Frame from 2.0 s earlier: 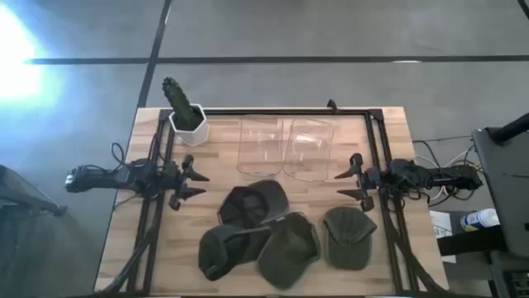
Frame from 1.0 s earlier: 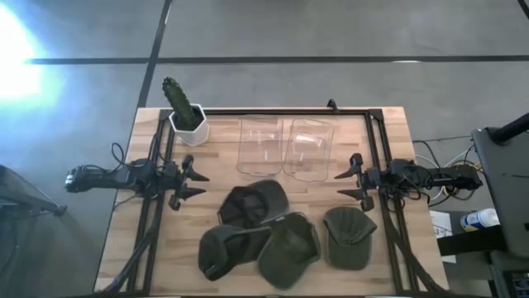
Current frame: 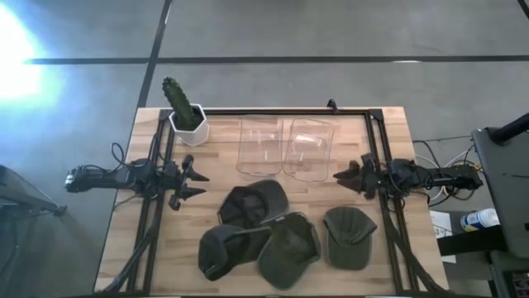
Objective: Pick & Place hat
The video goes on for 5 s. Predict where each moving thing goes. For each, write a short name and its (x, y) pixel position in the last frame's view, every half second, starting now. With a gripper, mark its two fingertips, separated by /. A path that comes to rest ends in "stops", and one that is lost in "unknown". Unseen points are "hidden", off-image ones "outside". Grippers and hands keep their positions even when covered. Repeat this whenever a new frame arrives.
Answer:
olive green cap: (349, 238) (349, 238) (349, 238) (349, 238) (347, 238) (339, 241) (337, 200) (341, 130) (323, 141) (309, 150) (310, 149)
robot's right gripper: (336, 181)/(333, 176) (330, 183)/(330, 187) (350, 224)/(359, 221) (371, 250)/(382, 246) (358, 247)/(368, 245) (355, 248)/(356, 248) (350, 211)/(350, 211) (346, 147)/(346, 147) (323, 160)/(324, 160) (316, 153)/(321, 152) (323, 154)/(333, 151)

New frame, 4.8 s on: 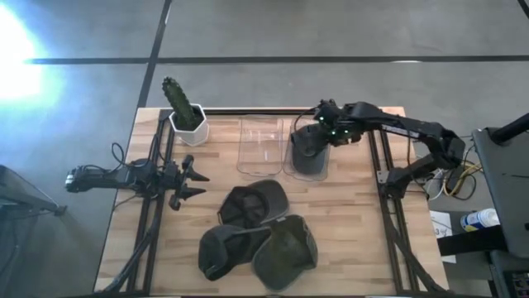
olive green cap: (310, 149) (311, 148) (311, 148) (311, 148) (311, 148) (311, 148) (311, 148) (311, 148) (310, 149) (304, 150) (292, 149)
olive green cap: (284, 252) (284, 252) (284, 252) (285, 251) (291, 247) (305, 238) (317, 206) (321, 150) (317, 144) (309, 148) (299, 148)
clear plastic container: (260, 146) (260, 146) (260, 146) (260, 146) (260, 146) (260, 146) (260, 146) (260, 146) (260, 146) (256, 145) (247, 143)
clear plastic container: (308, 149) (308, 149) (308, 149) (308, 149) (308, 149) (308, 149) (308, 149) (308, 149) (308, 149) (302, 149) (291, 148)
robot's right gripper: (319, 147)/(329, 145) (327, 193)/(337, 190) (319, 251)/(329, 249) (306, 274)/(317, 271) (312, 255)/(321, 254) (326, 246)/(327, 246) (333, 199)/(333, 199) (342, 133)/(342, 133) (324, 134)/(324, 134) (328, 151)/(328, 151) (313, 145)/(315, 146)

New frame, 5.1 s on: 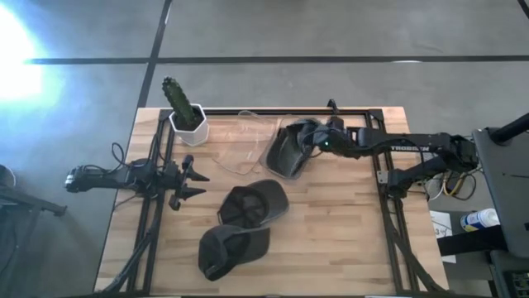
olive green cap: (291, 148) (278, 150) (281, 148) (283, 147) (288, 145) (295, 143) (302, 141) (308, 140) stops
olive green cap: (298, 147) (283, 150) (288, 146) (290, 145) (293, 143) (298, 141) (305, 140) (312, 139) stops
clear plastic container: (290, 147) (277, 150) (279, 148) (281, 148) (287, 145) (294, 143) (301, 143) (308, 142) stops
robot's left gripper: (209, 181)/(206, 190) (209, 181)/(206, 190) (209, 181)/(206, 190) (209, 181)/(206, 190) (208, 181)/(206, 190) (208, 180)/(205, 190) (178, 154)/(169, 160) (210, 179)/(207, 181) (201, 220)/(200, 225) (205, 230)/(205, 236) (212, 235)/(211, 242)
robot's right gripper: (308, 136)/(311, 137) (299, 143)/(305, 143) (305, 126)/(314, 122) (269, 172)/(272, 164) (281, 181)/(283, 175) (302, 172)/(303, 170) (299, 181)/(302, 171) (283, 214)/(282, 203) (265, 233)/(262, 222) (269, 237)/(266, 226) (261, 246)/(259, 235)

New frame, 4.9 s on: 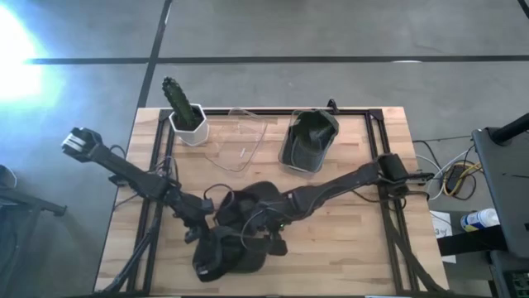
dark gray cap: (227, 252) (226, 227) (225, 201) (243, 101) (241, 124) (243, 136) (244, 141) (244, 142) (247, 150) (250, 159) (250, 159)
dark gray cap: (250, 208) (251, 205) (252, 203) (252, 202) (252, 202) (252, 202) (254, 205) (255, 206) (259, 210) (264, 214) (264, 214)
clear plastic container: (236, 141) (236, 141) (236, 141) (236, 141) (237, 141) (241, 142) (243, 144) (244, 144) (248, 151) (252, 158) (252, 158)
robot's left gripper: (210, 234)/(210, 240) (218, 234)/(218, 241) (217, 184)/(219, 194) (198, 151)/(205, 159) (196, 158)/(203, 165) (197, 167)/(204, 173) (202, 166)/(209, 171) (196, 157)/(203, 162) (201, 158)/(209, 162) (208, 168)/(214, 173) (216, 187)/(220, 194)
robot's right gripper: (261, 245)/(259, 234) (261, 235)/(261, 231) (270, 193)/(270, 193) (263, 132)/(263, 132) (255, 146)/(256, 146) (245, 165)/(249, 164) (248, 166)/(252, 164) (242, 171)/(245, 168) (260, 175)/(263, 171) (264, 158)/(267, 154) (293, 221)/(294, 217)

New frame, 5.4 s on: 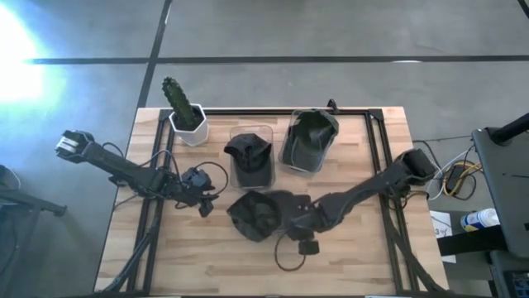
dark gray cap: (250, 159) (250, 159) (250, 159) (250, 157) (246, 145) (244, 135) (245, 135) (250, 135) stops
dark gray cap: (264, 214) (264, 214) (264, 215) (262, 211) (254, 180) (246, 143) (242, 122) (243, 126) stops
clear plastic container: (252, 158) (252, 158) (252, 158) (251, 156) (248, 143) (246, 132) (246, 132) (251, 132) stops
robot's left gripper: (217, 189)/(220, 196) (216, 190)/(220, 197) (216, 190)/(220, 197) (217, 191)/(220, 198) (217, 192)/(221, 198) (220, 191)/(223, 198) (222, 183)/(226, 190) (222, 183)/(226, 190) (222, 183)/(226, 190) (231, 190)/(232, 198) (223, 175)/(223, 183)
robot's right gripper: (295, 233)/(294, 225) (297, 239)/(294, 226) (291, 233)/(289, 220) (287, 230)/(286, 222) (292, 219)/(292, 219) (270, 166)/(270, 166) (247, 138)/(247, 138) (250, 149)/(253, 149) (251, 147)/(257, 141) (292, 159)/(296, 154) (327, 155)/(329, 151)

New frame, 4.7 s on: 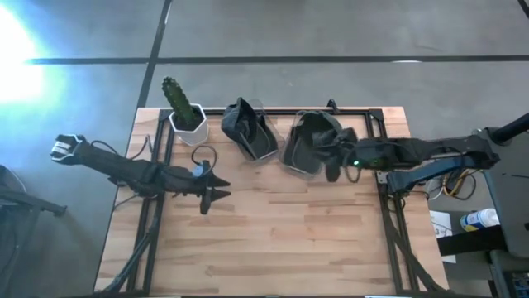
robot's left gripper: (229, 184)/(230, 192) (216, 173)/(215, 181) (211, 176)/(208, 184) (213, 170)/(213, 176) (214, 171)/(213, 177) (207, 166)/(206, 176) (209, 171)/(208, 180) stops
robot's right gripper: (313, 153)/(316, 149) (330, 159)/(330, 154) (334, 171)/(332, 166) (329, 181)/(329, 177) (328, 183)/(328, 178) (328, 183)/(328, 179) (329, 183)/(328, 178) (329, 183)/(328, 178) (329, 183)/(328, 178) (335, 175)/(335, 168) (334, 179)/(334, 172)

